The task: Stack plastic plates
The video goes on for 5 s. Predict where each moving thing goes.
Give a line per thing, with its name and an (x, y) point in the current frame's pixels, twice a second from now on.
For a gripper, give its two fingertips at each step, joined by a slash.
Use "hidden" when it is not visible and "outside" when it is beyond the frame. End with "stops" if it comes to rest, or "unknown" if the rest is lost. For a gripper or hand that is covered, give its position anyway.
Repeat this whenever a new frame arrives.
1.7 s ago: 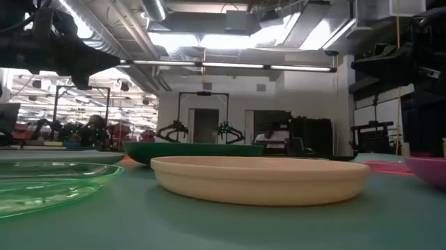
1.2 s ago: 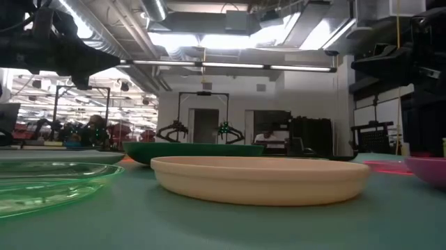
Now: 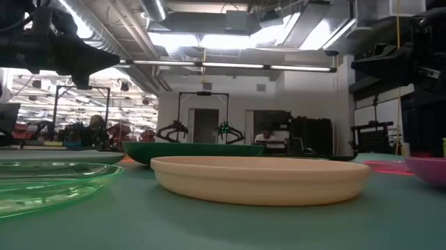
robot's left gripper: (120, 61)/(120, 61) (121, 73)/(122, 62) (120, 67)/(122, 53) (122, 48)/(123, 32) (153, 37)/(159, 24) (199, 32)/(204, 19) (221, 63)/(227, 53) (207, 108)/(215, 103) (189, 127)/(197, 123) (180, 134)/(188, 130) (166, 149)/(174, 146)

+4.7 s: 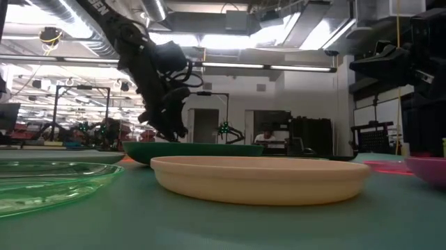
dark green plate: (193, 153) (192, 153) (192, 153) (191, 153) (191, 153) (204, 142) (194, 99) (108, 97) (46, 107) (34, 128) (36, 136)
robot's left gripper: (174, 141)/(182, 137) (163, 153)/(170, 151) (162, 155)/(168, 153) (164, 155)/(166, 154) (167, 153)/(167, 152) (183, 137)/(183, 137) (184, 115)/(184, 115) (144, 117)/(144, 116) (96, 117)/(96, 117) (75, 132)/(74, 131) (77, 134)/(76, 133)

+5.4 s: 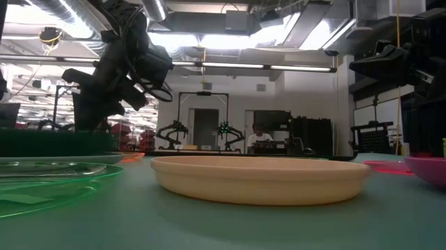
robot's left gripper: (81, 136)/(76, 134) (79, 135)/(73, 133) (94, 124)/(90, 122) (167, 118)/(167, 117) (200, 106)/(201, 105) stops
robot's right gripper: (353, 65)/(353, 65) (353, 66)/(353, 66) (353, 65)/(353, 65) (349, 64)/(347, 63) (352, 34)/(349, 36) (342, 29)/(337, 31) (342, 48)/(332, 49) (349, 85)/(336, 86) (352, 108)/(339, 107) (361, 123)/(346, 122) (380, 120)/(360, 122)

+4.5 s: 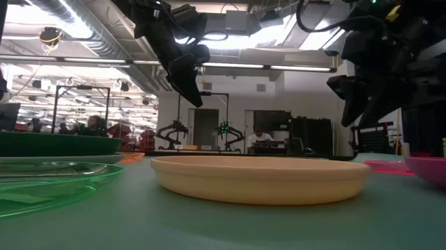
robot's right gripper: (361, 123)/(346, 122) (380, 120)/(360, 122) (413, 111)/(386, 116) (422, 125)/(394, 126) outside/(419, 164) outside/(432, 178) outside/(435, 178) (441, 176)/(433, 176) (443, 176)/(435, 176) (439, 173)/(433, 173) (438, 172)/(437, 172)

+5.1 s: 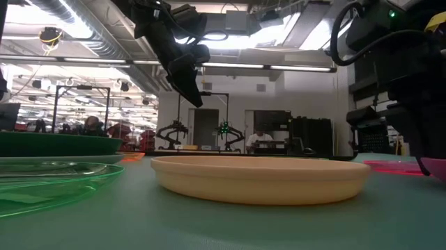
magenta plate: (445, 171) (445, 167) (445, 156) (443, 130) (428, 115) (381, 124) (334, 136) (305, 121) (280, 104) (270, 92) (266, 88)
robot's left gripper: (200, 106)/(201, 105) (200, 106)/(201, 105) (200, 106)/(201, 105) (201, 105)/(202, 104) (201, 105)/(202, 104) (207, 102)/(209, 100) (220, 91)/(224, 88) (244, 62)/(248, 57) (242, 59)/(247, 55) (240, 60)/(245, 57) (238, 60)/(244, 57)
robot's right gripper: (438, 172)/(437, 172) (443, 170)/(443, 170) (442, 155)/(442, 155) (419, 129)/(419, 129) (382, 106)/(382, 106) (334, 105)/(334, 105) (321, 114)/(321, 114) (308, 100)/(308, 100) (298, 81)/(298, 81) (289, 74)/(289, 74) (286, 66)/(286, 66)

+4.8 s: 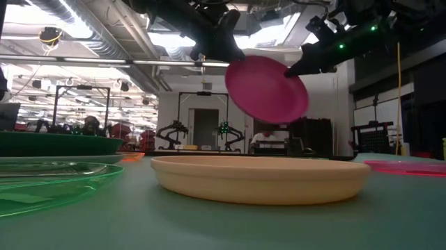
magenta plate: (267, 90) (265, 85) (262, 82) (259, 80) (256, 79) (201, 69) (132, 62) (59, 67) (33, 94) (29, 108) (28, 119)
robot's left gripper: (238, 60)/(244, 57) (238, 60)/(244, 57) (239, 60)/(242, 59) (237, 61)/(238, 61) (235, 62)/(236, 62) (207, 60)/(208, 59) (152, 60)/(152, 59) (110, 70)/(109, 69) (81, 103)/(80, 102) (65, 123)/(64, 123) (74, 129)/(73, 129)
robot's right gripper: (287, 71)/(287, 71) (285, 65)/(285, 65) (284, 64)/(284, 64) (282, 63)/(283, 63) (283, 60)/(285, 59) (289, 50)/(290, 50) (290, 54)/(291, 54) (290, 54)/(291, 54) (290, 54)/(291, 54) (290, 54)/(291, 54) (291, 58)/(292, 58)

